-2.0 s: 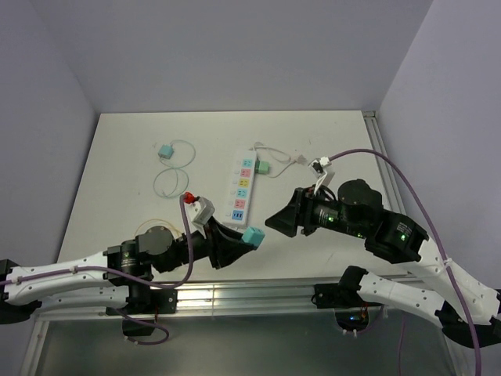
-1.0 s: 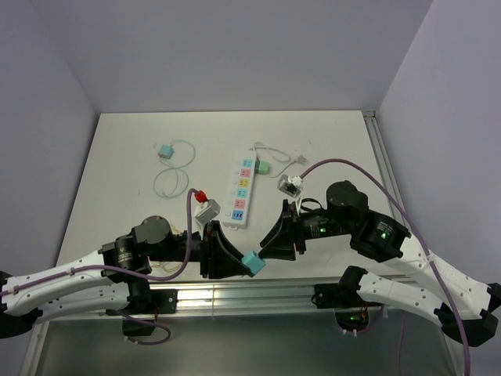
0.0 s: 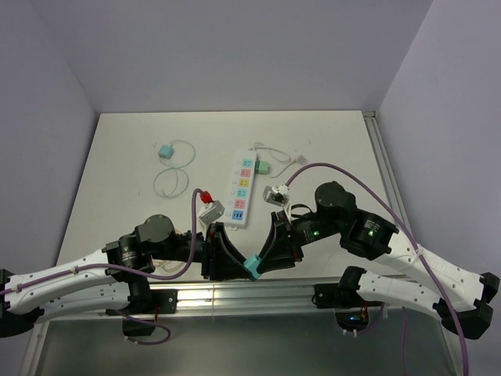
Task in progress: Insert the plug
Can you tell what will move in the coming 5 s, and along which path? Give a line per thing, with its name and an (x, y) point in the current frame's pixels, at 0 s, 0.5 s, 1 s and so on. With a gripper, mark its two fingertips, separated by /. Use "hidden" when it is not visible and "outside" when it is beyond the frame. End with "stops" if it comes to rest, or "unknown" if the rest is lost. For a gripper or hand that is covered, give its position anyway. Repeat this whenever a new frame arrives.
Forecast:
teal plug adapter: (253, 266) (253, 259) (291, 213) (299, 215) (298, 215) (296, 214) (294, 213) (285, 203) (277, 189) (284, 184) (284, 186)
white power strip: (240, 189) (240, 189) (240, 189) (240, 189) (241, 185) (242, 183) (243, 183) (246, 185) (258, 197) (262, 202) (263, 204)
green plug adapter: (262, 168) (262, 168) (262, 168) (262, 168) (263, 164) (264, 162) (264, 162) (268, 164) (282, 172) stops
robot's left gripper: (252, 266)/(252, 272) (242, 247)/(250, 264) (221, 223)/(248, 229) (214, 216)/(240, 221) (221, 212)/(246, 218) (220, 202)/(245, 209) (224, 198)/(247, 204) (226, 198)/(246, 203) (237, 213)/(255, 217) (243, 223)/(258, 223) (244, 225)/(258, 225)
robot's right gripper: (256, 269)/(255, 263) (256, 259)/(257, 254) (291, 212)/(297, 213) (300, 214)/(306, 215) (296, 214)/(303, 216) (295, 213)/(301, 215) (293, 212)/(299, 214) (285, 205)/(291, 207) (276, 188)/(282, 190) (283, 184)/(289, 186) (283, 185)/(289, 188)

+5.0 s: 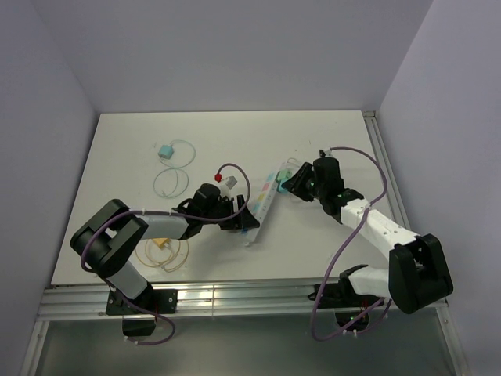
teal plug adapter: (284, 186) (282, 186) (279, 185) (275, 182) (267, 177) (269, 179) (270, 179) (259, 173) (249, 167) (248, 174) (246, 177)
white power strip: (263, 204) (262, 205) (261, 205) (260, 203) (257, 199) (258, 202) (255, 200) (242, 190) (230, 182) (228, 187) (226, 189)
green plug adapter: (284, 175) (283, 175) (282, 174) (278, 171) (269, 166) hidden (271, 168) (260, 162) (249, 157) (248, 163) (247, 166)
robot's left gripper: (244, 225)/(258, 225) (244, 226)/(258, 225) (244, 227)/(258, 225) (245, 226)/(258, 224) (246, 226)/(259, 222) (245, 225)/(258, 220) (241, 226)/(257, 224) (223, 209)/(243, 208) (216, 201)/(236, 201) (210, 204)/(235, 208) (175, 132)/(201, 126)
robot's right gripper: (283, 185)/(289, 188) (280, 185)/(285, 189) (279, 185)/(284, 189) (275, 181)/(280, 185) (268, 179)/(274, 182) (260, 174)/(271, 178) (271, 181)/(293, 187) (291, 206)/(313, 213) (294, 212)/(315, 220) stops

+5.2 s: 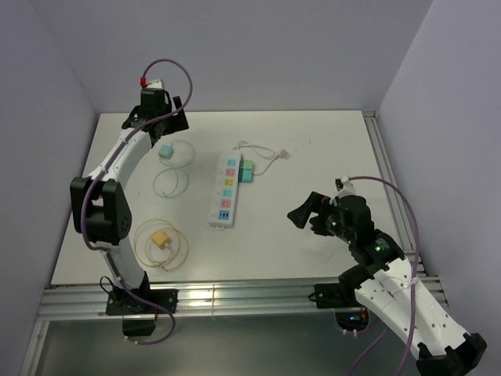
teal charger with cable: (166, 152) (166, 152) (163, 147) (159, 142) (156, 136) (196, 173) (230, 208) (247, 213) hidden hidden hidden
robot's left gripper: (160, 130)/(185, 124) (161, 145)/(184, 145) (155, 150)/(171, 150) (156, 152)/(166, 151) (150, 129)/(161, 125) (200, 157)/(208, 161) (239, 203)/(245, 213) (259, 206)/(264, 220) (269, 212)/(272, 226) (270, 213)/(274, 227) (261, 199)/(273, 230)
robot's right gripper: (289, 214)/(309, 220) (283, 223)/(302, 227) (281, 223)/(301, 226) (282, 224)/(301, 227) (281, 217)/(299, 220) (284, 211)/(300, 215) (286, 209)/(291, 214) (276, 207)/(284, 213) (261, 211)/(273, 216) (257, 219)/(263, 221) (259, 218)/(263, 220)

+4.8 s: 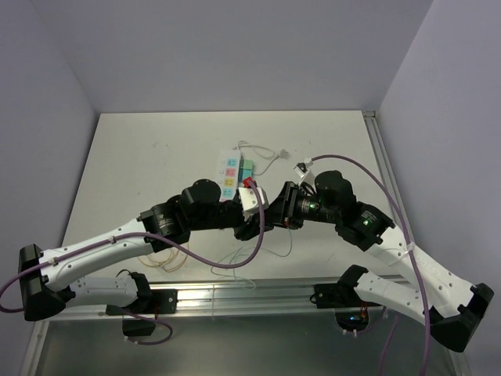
teal plug adapter: (246, 176) (246, 176) (246, 176) (246, 175) (246, 173) (253, 178) (271, 193) (276, 201) (272, 198) (269, 195) (267, 193)
white power strip: (225, 189) (225, 189) (225, 189) (226, 188) (227, 186) (233, 190) (248, 203) (255, 211) stops
green plug adapter: (247, 165) (247, 165) (247, 165) (246, 164) (247, 163) (255, 168) (274, 182) (281, 190) (277, 188) (273, 186) (271, 183)
teal charger with cable: hidden (282, 224) (305, 231) (320, 237) (318, 239) (311, 239) (300, 235) (278, 220) (272, 208) (267, 205) (266, 205)
robot's left gripper: (269, 211)/(273, 226) (229, 181)/(251, 205) (198, 193)/(226, 197) (206, 202)/(231, 205) (208, 207)/(233, 210) (214, 211)/(235, 213) (228, 227)/(246, 231) (232, 238)/(249, 241) (232, 242)/(247, 243) stops
robot's right gripper: (256, 218)/(261, 220) (276, 220)/(281, 222) (317, 227)/(323, 229) (318, 233)/(324, 235) (316, 235)/(322, 238) (313, 237)/(319, 239) (298, 231)/(305, 233) (274, 216)/(281, 218) (271, 204)/(277, 207) (264, 203)/(270, 207) (263, 205)/(269, 208)

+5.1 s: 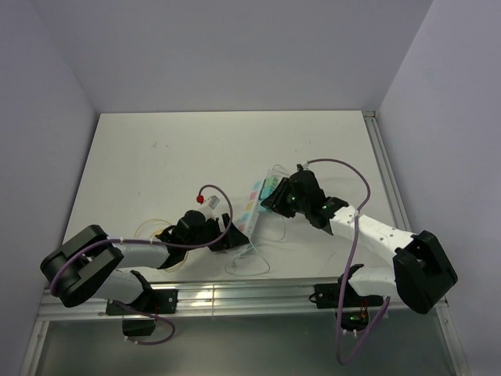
teal plug adapter: (267, 193) (266, 190) (269, 192) (269, 192) (269, 192) (267, 190) (264, 189) (260, 187) (263, 189) (260, 185) (247, 171)
white power strip: (252, 212) (252, 210) (254, 211) (254, 211) (254, 211) (253, 210) (253, 210) (251, 209) (252, 210) (244, 203) (228, 188)
green plug adapter: (271, 183) (269, 180) (272, 182) (273, 182) (273, 182) (270, 180) (266, 178) (262, 176) (265, 178) (262, 174) (247, 161)
teal charger with cable: (265, 204) (262, 202) (264, 203) (266, 205) (267, 204) (265, 202) (263, 200) (259, 199) (261, 202) (258, 197) (247, 182)
robot's left gripper: (235, 243)/(249, 240) (237, 242)/(250, 238) (238, 244)/(251, 241) (239, 244)/(251, 241) (239, 244)/(252, 240) (241, 244)/(252, 240) (242, 243)/(253, 239) (243, 243)/(254, 236) (243, 245)/(256, 240) (232, 238)/(249, 235) (217, 215)/(238, 213)
robot's right gripper: (262, 203)/(268, 207) (258, 197)/(264, 201) (261, 201)/(268, 204) (264, 203)/(271, 205) (264, 202)/(271, 205) (262, 200)/(269, 203) (259, 199)/(266, 201) (251, 194)/(258, 197) (247, 196)/(270, 201) (282, 201)/(305, 206) (296, 221)/(317, 227)

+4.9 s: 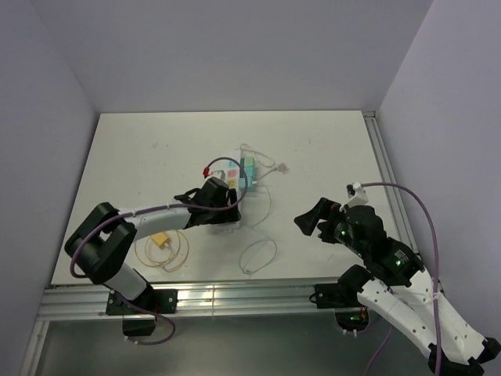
teal plug adapter: (248, 172) (243, 158) stops
white power strip: (229, 190) (226, 174) (225, 173) stops
green plug adapter: (248, 162) (243, 150) stops
teal charger with cable: (248, 184) (243, 169) stops
yellow charger with cable: (160, 239) (160, 239) (160, 239) (160, 239) (160, 239) (160, 239) (160, 239) (162, 239) (171, 208) (195, 217) (200, 220)
robot's left gripper: (217, 218)/(238, 216) (212, 199)/(233, 199) (207, 197)/(231, 199) (187, 186)/(215, 181) (154, 223)/(177, 204) (151, 245)/(170, 222) (152, 252)/(167, 231) (160, 244)/(165, 235) (170, 215)/(177, 206) (195, 220)/(201, 210) (201, 224)/(206, 213)
robot's right gripper: (296, 218)/(317, 224) (301, 227)/(321, 233) (300, 230)/(320, 235) (300, 230)/(320, 235) (297, 229)/(317, 235) (297, 229)/(315, 235) (294, 231)/(314, 237) (294, 230)/(315, 237) (292, 228)/(312, 236) (242, 227)/(263, 227) (206, 242)/(225, 238)

